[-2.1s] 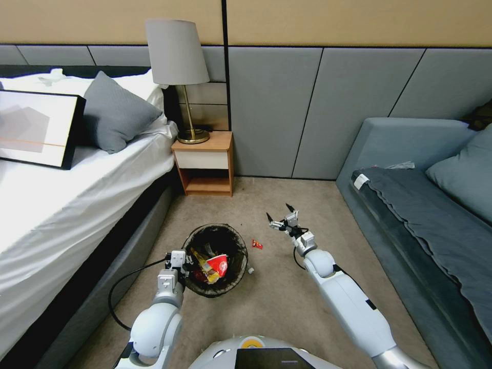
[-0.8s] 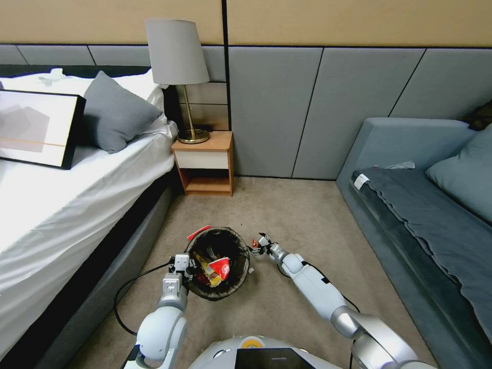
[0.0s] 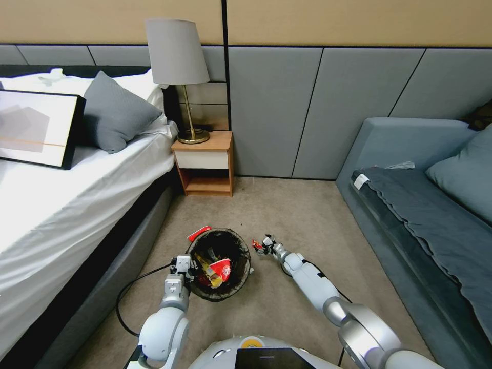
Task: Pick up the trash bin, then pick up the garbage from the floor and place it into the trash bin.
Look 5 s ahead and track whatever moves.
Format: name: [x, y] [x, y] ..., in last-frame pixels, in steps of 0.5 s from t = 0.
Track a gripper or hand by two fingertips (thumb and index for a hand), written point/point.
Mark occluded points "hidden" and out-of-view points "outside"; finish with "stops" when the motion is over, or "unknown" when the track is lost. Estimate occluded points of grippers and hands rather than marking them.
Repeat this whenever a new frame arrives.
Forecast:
robot's right gripper: [265, 236]/[253, 248] [264, 235]/[252, 246] [263, 237]/[251, 246] [263, 239]/[250, 247] [265, 240]/[251, 247] [264, 240]/[250, 247] [262, 240]/[248, 247] [261, 242]/[247, 247] [263, 244]/[250, 248] stops

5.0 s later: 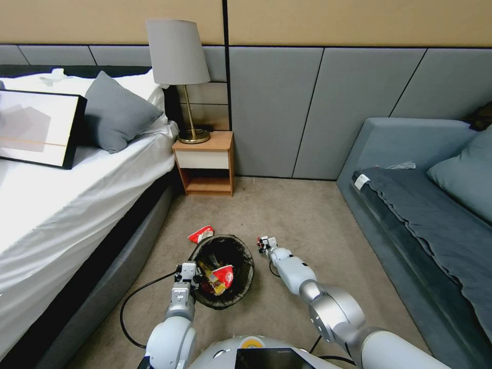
small red wrapper: [261, 243] [258, 233] [254, 223] [251, 214] [233, 236] [225, 261] [225, 260] [229, 271] [231, 278] [229, 278] [227, 277]
robot's right gripper: [260, 246]/[259, 247] [260, 247]/[260, 247] [258, 228]/[258, 228] [248, 216]/[248, 216] [228, 248]/[228, 248] [223, 265]/[223, 265] [225, 259]/[221, 264] [234, 249]/[219, 264] [236, 242]/[217, 261] [242, 221]/[219, 239] [272, 190]/[240, 202]

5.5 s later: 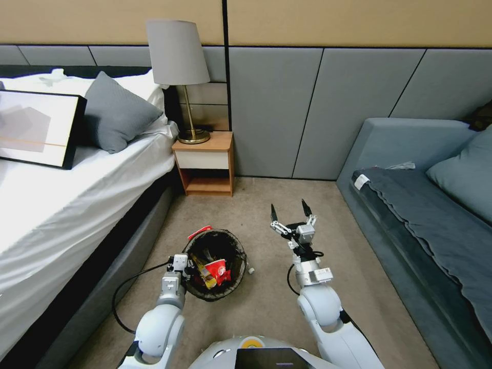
robot's right gripper: [301, 203]/[272, 207] [302, 216]/[274, 221] [286, 231]/[262, 236] [278, 239]/[260, 246] [268, 249]/[253, 258] [262, 252]/[249, 262] [256, 252]/[242, 262] [254, 252]/[240, 262] [253, 255]/[240, 266] [251, 258]/[243, 264] [250, 260]/[247, 262]

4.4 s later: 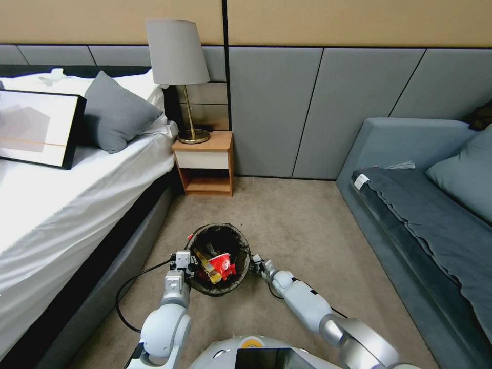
clear plastic bottle with green label: [245, 258] [248, 258] [253, 253] [271, 239] [269, 207] [239, 219] [225, 240] [226, 242] [223, 246] [216, 254] [213, 258]
robot's right gripper: [251, 257]/[242, 265] [250, 260]/[246, 263] [253, 254]/[250, 256] [272, 240]/[268, 241] [275, 207]/[270, 209] [237, 230]/[232, 235] [225, 243]/[221, 248] [228, 244]/[223, 249] [233, 242]/[218, 256] [237, 238]/[218, 257] [259, 200]/[231, 215]

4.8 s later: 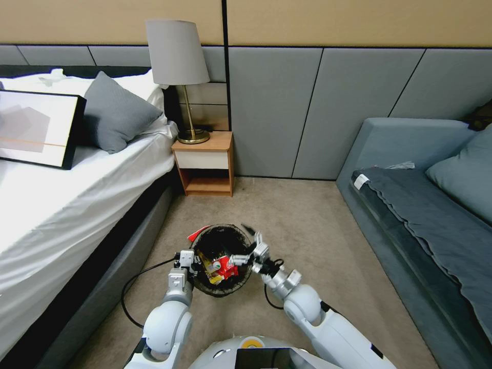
crumpled white tissue: hidden hidden [216, 282] [216, 282] [216, 282] hidden [245, 278] [271, 279] [279, 281] stops
human hand: outside outside outside outside outside outside outside outside [21, 18]/[35, 28] [17, 15]/[32, 23] [14, 12]/[28, 19]
robot's right gripper: [243, 221]/[220, 240] [304, 188]/[270, 198] [329, 223]/[295, 223] [328, 234]/[296, 232] [326, 231]/[295, 230] [324, 229]/[293, 228] [329, 223]/[298, 223] [330, 220]/[298, 220] [332, 215]/[300, 216] [307, 220]/[281, 222] [293, 245]/[272, 247]

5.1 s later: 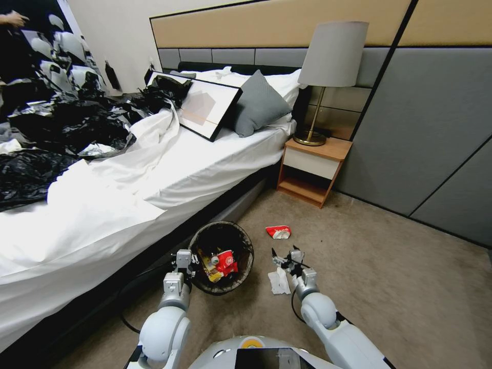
black-lined trash bin: [221, 258] [222, 259] [223, 260] [223, 260] [223, 260] [223, 259] [222, 259] [224, 260] [227, 263] [231, 264] [231, 263]
crumpled white tissue: [279, 281] [279, 281] [279, 281] [279, 281] [279, 281] [280, 280] [280, 261] [265, 218] [230, 235] [221, 248] [224, 248]
human hand: [14, 11]/[28, 18] [12, 9]/[28, 18] [12, 9]/[27, 18] [13, 10]/[28, 19] [15, 10]/[29, 20] [16, 11]/[31, 21] [24, 14]/[37, 24] [34, 13]/[45, 22] [39, 9]/[49, 18] [40, 7]/[49, 17] [39, 5]/[48, 15]
robot's left gripper: [194, 246]/[194, 246] [194, 247]/[194, 247] [195, 248]/[196, 248] [195, 248]/[195, 248] [195, 248]/[195, 248] [195, 247]/[196, 247] [195, 247]/[195, 247] [198, 248]/[198, 248] [200, 250]/[200, 250] stops
robot's right gripper: [291, 249]/[271, 252] [288, 274]/[269, 278] [287, 284]/[269, 287] [283, 279]/[268, 282] [281, 284]/[276, 285] [280, 283]/[280, 283] [280, 264]/[280, 264] [263, 212]/[263, 212] [225, 241]/[225, 241] [221, 251]/[221, 251] [229, 247]/[222, 253]

